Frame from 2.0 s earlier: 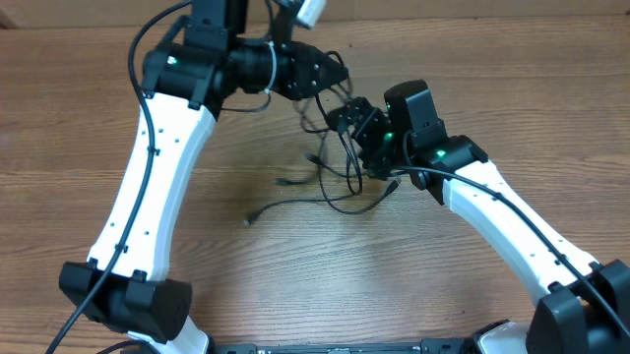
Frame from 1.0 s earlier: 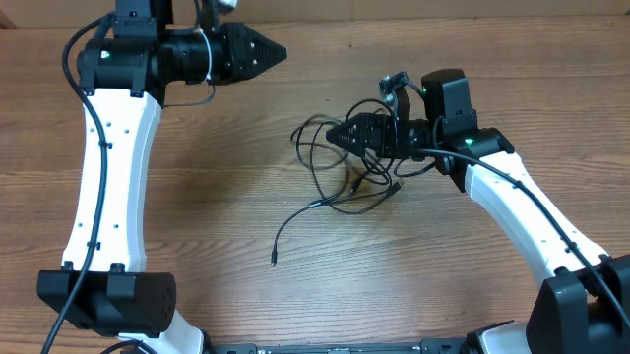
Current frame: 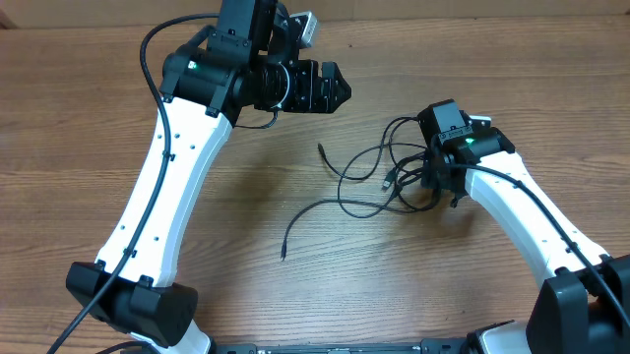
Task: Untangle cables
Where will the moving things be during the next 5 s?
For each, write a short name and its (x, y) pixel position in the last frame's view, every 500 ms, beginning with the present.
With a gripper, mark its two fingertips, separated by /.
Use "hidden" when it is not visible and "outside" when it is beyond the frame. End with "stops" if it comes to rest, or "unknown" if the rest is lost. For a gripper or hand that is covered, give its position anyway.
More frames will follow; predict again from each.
thick black cable with silver plugs: (413, 172) (409, 141) (415, 152) (420, 163) (424, 168) (430, 163) (440, 159) (446, 160) (447, 157) (444, 150) (441, 142)
wavy black USB cable: (396, 162) (394, 143) (399, 149) (405, 156) (409, 160) (413, 158) (421, 155) (426, 155) (427, 154) (422, 151) (418, 147)
thin black cable: (356, 192) (360, 187) (365, 188) (369, 189) (372, 189) (376, 187) (383, 184) stops
robot's left gripper: (308, 93)/(347, 92) (307, 102)/(348, 95) (287, 104)/(332, 93) (290, 106)/(334, 96) (297, 109)/(343, 100) (342, 126)/(388, 126) (404, 144)/(437, 165) (439, 152)/(467, 188) (452, 141)/(474, 170) (460, 152)/(468, 161) (452, 138)/(452, 138)
robot's right gripper: (444, 173)/(494, 181) (407, 91)/(458, 103) (398, 145)/(449, 152) (427, 178)/(476, 187) (403, 139)/(436, 167) (433, 124)/(457, 160) (456, 125)/(474, 167) (458, 125)/(475, 167) (457, 127)/(474, 169) (456, 127)/(472, 169) (454, 142)/(475, 182)

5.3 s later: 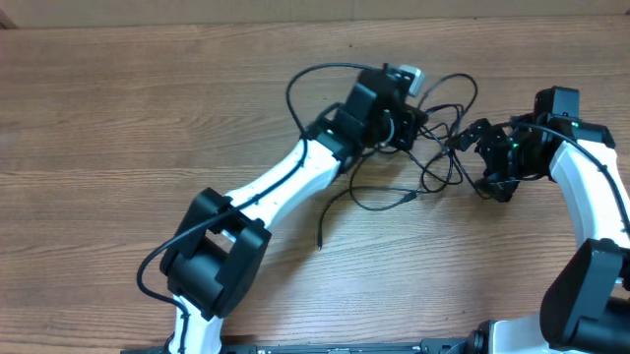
thick black cable with silver plugs: (439, 138) (422, 131) (397, 123) (388, 130) (379, 133) (378, 121) (350, 117) (306, 125) (301, 140) (314, 136) (317, 129)
wavy black USB cable: (415, 146) (395, 141) (366, 138) (359, 136) (352, 137) (377, 125) (368, 118) (322, 120) (282, 104) (322, 119) (335, 121)
thin black cable: (384, 182) (377, 179) (369, 177) (367, 177) (363, 178) (369, 173) (388, 164) (403, 157) (358, 157) (363, 165) (367, 166)
robot's left gripper: (425, 116)/(425, 116) (393, 92)/(393, 92) (393, 95)/(393, 95) (376, 96)/(376, 97) (377, 99)/(377, 99) (363, 99)/(363, 99) (273, 91)/(274, 91) (204, 88)/(204, 88) (216, 84)/(216, 84) (311, 95)/(311, 95) (319, 72)/(319, 72)
robot's right gripper: (448, 146)/(475, 181) (445, 152)/(476, 183) (433, 130)/(462, 157) (423, 131)/(440, 139) (390, 142)/(400, 141) (405, 142)/(405, 142) (437, 123)/(437, 123) (456, 116)/(456, 116) (480, 133)/(484, 137) (392, 117)/(420, 133) (349, 115)/(384, 117)

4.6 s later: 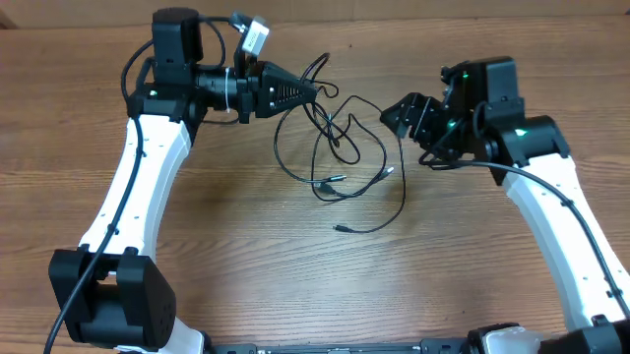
thick black cable with silver plugs: (317, 135) (317, 128) (311, 120) (300, 114) (289, 108) (278, 101) (311, 110) (315, 125) (271, 117) (190, 53) (157, 88)
wavy black USB cable: (335, 123) (335, 120) (317, 113) (358, 117) (400, 120) (441, 124) stops
thin black cable: (366, 167) (367, 165) (364, 167) (383, 170) (402, 172) (421, 175) (420, 174) (410, 171) (393, 157) (368, 123) (362, 125)
robot's left gripper: (314, 91)/(314, 91) (319, 71)/(319, 71) (319, 55)/(319, 55) (270, 35)/(270, 35) (262, 35)/(262, 35) (257, 36)/(257, 36) (256, 25)/(256, 25) (279, 62)/(279, 62) (181, 27)/(181, 27) outside outside
robot's right gripper: (384, 118)/(414, 134) (343, 113)/(378, 110) (323, 125)/(359, 119) (404, 133)/(442, 150) (463, 141)/(498, 166) (502, 148)/(537, 182) (496, 149)/(531, 183) (478, 139)/(512, 171) stops

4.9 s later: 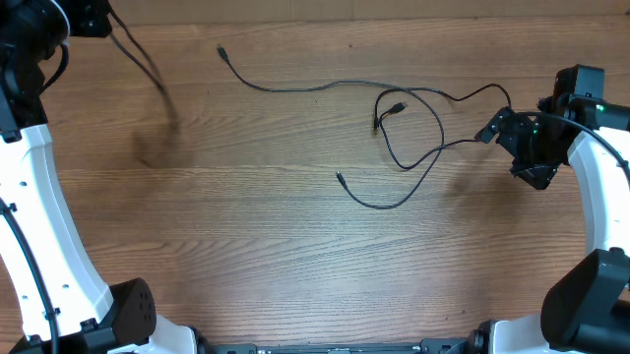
thick black cable with silver plugs: (150, 88) (185, 84) (167, 123) (169, 116) (51, 71) (50, 78) (48, 86) (41, 91) (36, 93) stops
robot's left gripper: outside (119, 8)/(120, 8) (139, 48)/(139, 48) (84, 15)/(84, 15) outside (43, 22)/(43, 22) (65, 82)/(65, 82) (18, 80)/(32, 42) (88, 34)/(116, 2) (230, 55)/(274, 38) (323, 83)/(372, 82)

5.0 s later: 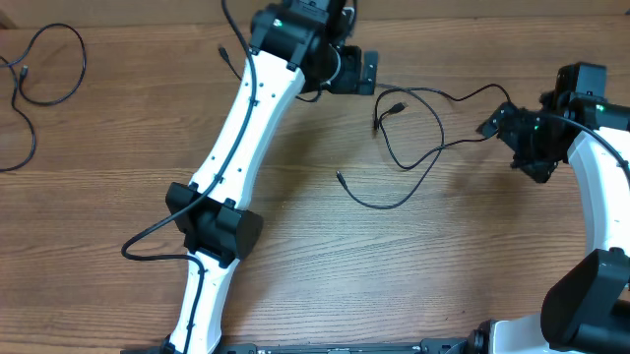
wavy black USB cable: (441, 122) (441, 122) (441, 122) (441, 122) (441, 122) (441, 122) (436, 110) (406, 91) (280, 58) (205, 62) (177, 57)
robot's left gripper: (323, 83)/(372, 82) (325, 92)/(374, 91) (354, 81)/(404, 85) (438, 99)/(485, 118) (486, 137)/(527, 161) (483, 102)/(511, 115) (507, 104)/(507, 104) outside outside outside outside
robot's right gripper: (481, 131)/(517, 162) (484, 119)/(519, 150) (532, 104)/(556, 144) (614, 131)/(623, 183) stops

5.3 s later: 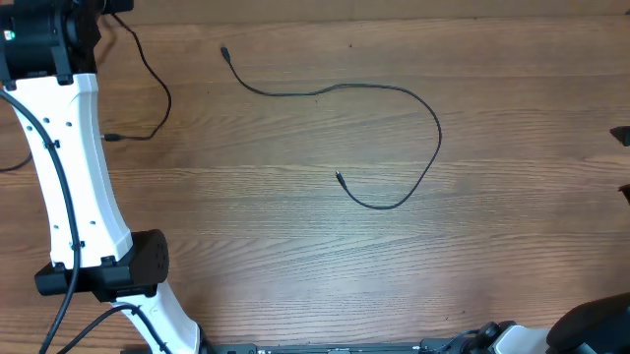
wavy black USB cable: (136, 69) (139, 73) (119, 101) (148, 79) (163, 87) (154, 112) (151, 116) stops
robot's left gripper: outside outside (54, 20)/(55, 20) outside (122, 61)/(122, 61) (100, 93)/(141, 71) (181, 25)/(220, 1) (243, 62)/(280, 36) (252, 92)/(274, 68) (258, 93)/(264, 88) (274, 114)/(274, 114)

